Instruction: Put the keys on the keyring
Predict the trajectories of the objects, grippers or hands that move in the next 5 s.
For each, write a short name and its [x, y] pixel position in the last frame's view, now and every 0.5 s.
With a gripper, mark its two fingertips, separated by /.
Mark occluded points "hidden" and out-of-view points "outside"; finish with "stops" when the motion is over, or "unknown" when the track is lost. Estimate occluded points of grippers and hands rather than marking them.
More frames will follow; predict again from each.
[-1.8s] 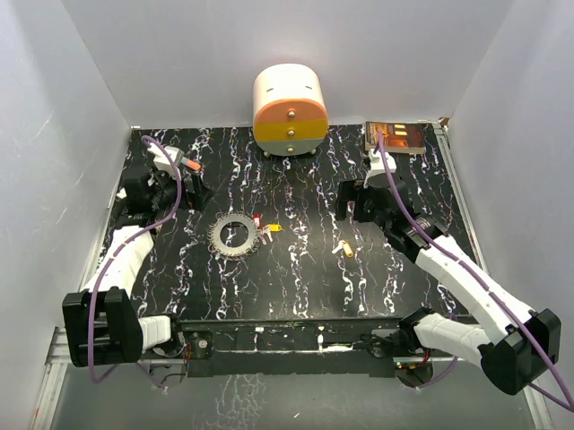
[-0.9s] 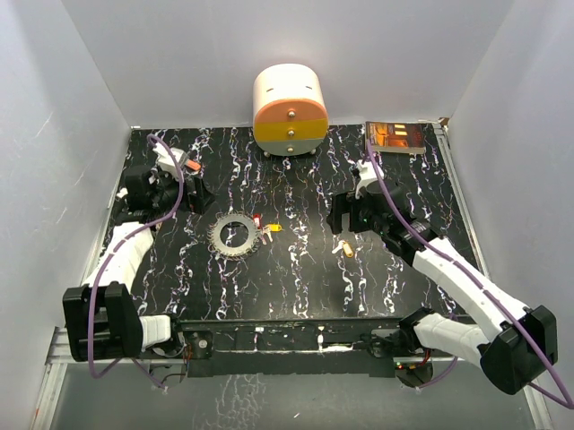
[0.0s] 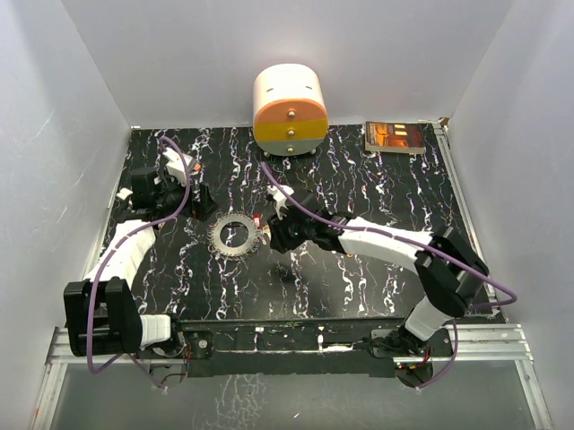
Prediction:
robot's left gripper: [196, 195]/[219, 205] [194, 199]/[218, 208] [194, 200]/[217, 210] [193, 200]/[217, 210] [193, 200]/[217, 209] [193, 200]/[216, 209] [202, 196]/[222, 208] [208, 189]/[226, 203] [218, 192]/[232, 208] [226, 198]/[235, 217] [234, 203]/[240, 221]
robot's right gripper: [271, 245]/[278, 240] [254, 248]/[262, 242] [247, 246]/[253, 242] [247, 251]/[253, 247] [247, 252]/[253, 249] [247, 250]/[249, 249] [248, 245]/[249, 244] [242, 224]/[244, 224] [242, 215]/[244, 214] [243, 213]/[244, 212] [239, 208]/[240, 207]

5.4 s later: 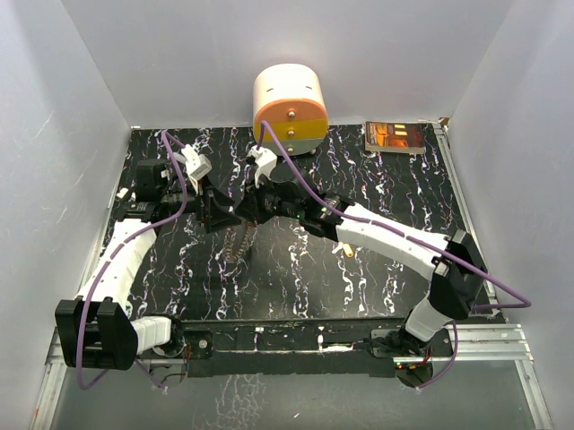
large metal keyring with tagged keys: [239, 238] [239, 233] [238, 228] [238, 224] [238, 221] [239, 223] [239, 226] [237, 224] [233, 222] [232, 225] [232, 228]
robot's left gripper: [235, 203]/[241, 219] [235, 204]/[241, 217] [235, 204]/[241, 217] [239, 206]/[242, 216] [240, 210]/[241, 214] [241, 210]/[242, 211] [242, 210]/[242, 211] [243, 208]/[243, 209] [240, 208]/[241, 209] [240, 212]/[240, 214] [240, 216]/[240, 217]
robot's right gripper: [236, 210]/[238, 209] [234, 208]/[236, 207] [235, 206]/[236, 205] [235, 206]/[236, 205] [235, 205]/[237, 204] [238, 204]/[240, 203] [242, 206]/[244, 205] [247, 207]/[249, 206] [252, 203]/[259, 198] [250, 214]/[255, 209] [246, 218]/[249, 213]

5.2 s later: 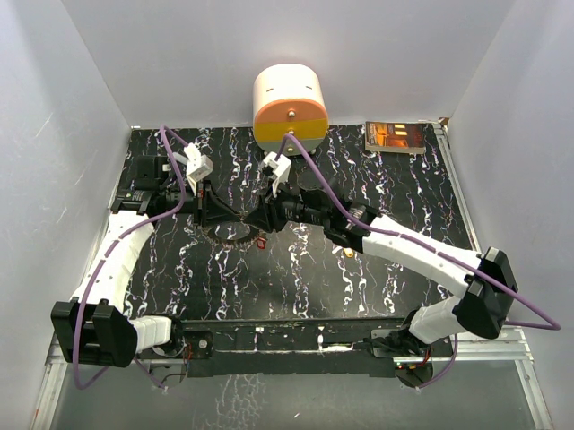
large metal keyring with tagged keys: [231, 229] [232, 229] [233, 229] [234, 229] [235, 229] [237, 228] [241, 232] [250, 240] [255, 241] [248, 235] [249, 233]
robot's left gripper: [240, 216]/[240, 218] [240, 216]/[240, 217] [241, 216]/[241, 218] [241, 216]/[241, 218] [241, 217]/[241, 218] [242, 217]/[242, 218] [242, 211]/[243, 222] [250, 205]/[251, 222] [258, 209]/[259, 223] [260, 211]/[260, 221] [261, 216]/[261, 220]

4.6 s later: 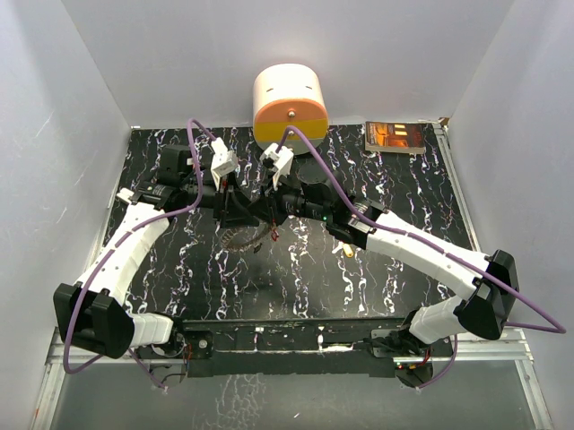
robot's right gripper: [247, 208]/[248, 207] [248, 206]/[249, 205] [250, 205]/[251, 204] [252, 199]/[254, 197] [258, 206]/[263, 201] [253, 215]/[257, 210] [252, 215]/[255, 211] [253, 213]/[255, 211] stops

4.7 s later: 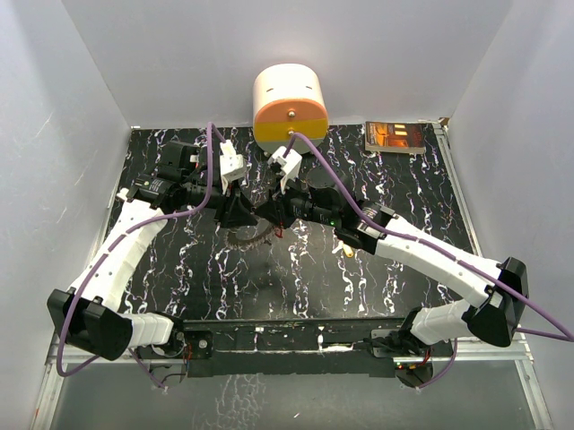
large metal keyring with tagged keys: [250, 230] [251, 228] [253, 225] [256, 221] [259, 222] [252, 222] [245, 221] [238, 220] stops
robot's left gripper: [257, 211]/[258, 221] [256, 213]/[257, 219] [258, 214]/[258, 215] [259, 214]/[259, 214] [260, 213]/[260, 213] [259, 211]/[260, 212] [254, 213]/[254, 213] [245, 213]/[245, 214] stops
robot's right gripper: [255, 210]/[256, 208] [255, 210]/[256, 208] [256, 209]/[257, 208] [258, 208]/[259, 207] [264, 209]/[266, 207] [267, 209]/[269, 208] [277, 209]/[282, 205] [341, 235]/[351, 234] [356, 245]/[365, 246] [348, 245]/[359, 244] [345, 238]/[355, 236]

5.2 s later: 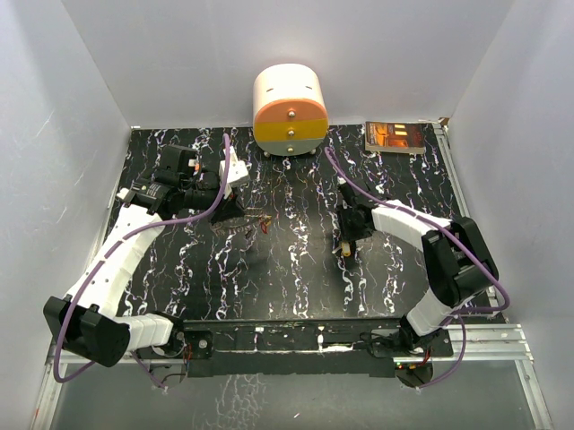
key with yellow tag: [343, 248] [342, 247] [341, 245] [340, 246] [339, 237] [327, 211] [284, 217] [266, 212] [257, 208] stops
robot's left gripper: [245, 212]/[245, 213] [245, 212]/[246, 213] [245, 212]/[246, 213] [245, 212]/[246, 213] [246, 213]/[246, 214] [249, 206]/[250, 207] stops
robot's right gripper: [346, 239]/[355, 237] [347, 239]/[353, 237] [348, 240]/[351, 239] [348, 243]/[352, 243] [349, 235]/[351, 235] [333, 196]/[335, 196] [289, 208]/[290, 207] [266, 204]/[268, 203] [258, 198]/[259, 197] [254, 195]/[255, 194] [254, 193]/[256, 193]

